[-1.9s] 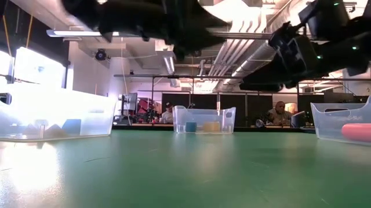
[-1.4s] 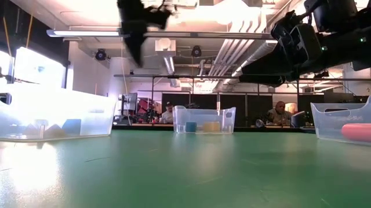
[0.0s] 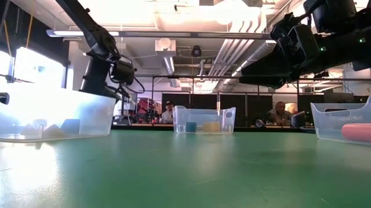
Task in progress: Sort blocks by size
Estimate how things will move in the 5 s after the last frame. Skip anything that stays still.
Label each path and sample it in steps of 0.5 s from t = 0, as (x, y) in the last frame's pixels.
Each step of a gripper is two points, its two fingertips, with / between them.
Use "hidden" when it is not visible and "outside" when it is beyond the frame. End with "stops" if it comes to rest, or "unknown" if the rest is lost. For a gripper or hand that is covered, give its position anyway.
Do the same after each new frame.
clear plastic bin: (53, 114) (52, 114) (52, 114) (52, 114) (52, 114) (52, 114) (52, 114) (52, 114) (48, 114) (41, 113) (35, 113)
green triangular block: (88, 126) (88, 126) (88, 126) (91, 120) (107, 96) (104, 83) (63, 103) (49, 122) (48, 128) (41, 128) (34, 129)
blue block: (70, 127) (70, 127) (70, 127) (70, 127) (70, 127) (70, 127) (70, 127) (74, 127) (72, 127) (64, 127) (57, 128)
tan triangular block: (53, 132) (53, 132) (52, 132) (52, 132) (52, 132) (52, 132) (52, 132) (53, 132) (46, 132) (35, 132) (26, 132)
pale triangular block: (29, 131) (28, 131) (28, 131) (28, 131) (28, 131) (28, 131) (28, 131) (28, 131) (22, 131) (11, 131) (2, 131)
robot's left gripper: (84, 121)/(78, 125) (77, 127)/(69, 131) (76, 129)/(70, 132) (80, 121)/(77, 122) (109, 90)/(106, 92) (118, 80)/(113, 81) (56, 107)/(47, 107) (59, 121)/(42, 122) (48, 117)/(30, 118) (40, 115)/(23, 116) outside

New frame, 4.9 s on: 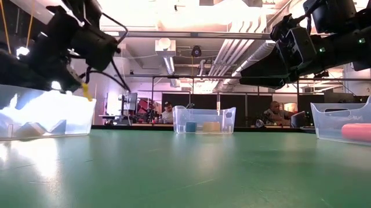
clear plastic bin: (36, 113) (29, 113) (19, 113) (19, 113) (23, 113) stops
green triangular block: (35, 129) (25, 129) (6, 129) (6, 129) (11, 129) stops
blue block: (58, 128) (48, 128) (30, 128) (30, 128) (35, 128) (38, 128) stops
tan triangular block: (27, 132) (18, 132) (1, 133) (1, 133) (8, 133) (12, 133) stops
robot's left gripper: (14, 107)/outside outside outside (43, 97)/(36, 93) (47, 104)/(42, 105) (30, 87)/(25, 88) (118, 48)/(118, 45) (122, 43)/(121, 38) (109, 35)/(107, 30) (95, 38)/(95, 37) (89, 41)/(89, 41)
robot's right gripper: (241, 74)/(240, 81) (241, 74)/(240, 81) (241, 73)/(239, 80) (240, 70)/(239, 78) (240, 71)/(239, 78) (243, 50)/(239, 61) (275, 41)/(269, 53) (299, 28)/(286, 45) (298, 27)/(285, 44) (303, 25)/(293, 37) (317, 17)/(310, 24)

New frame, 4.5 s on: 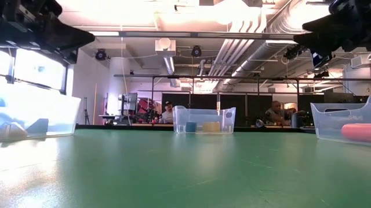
robot's left gripper: (95, 38)/(95, 37) (89, 41)/(89, 41) (88, 44)/(88, 44) stops
robot's right gripper: (303, 25)/(293, 37) (317, 17)/(310, 24) (299, 39)/(294, 44) (307, 45)/(301, 50) (303, 54)/(298, 59) stops

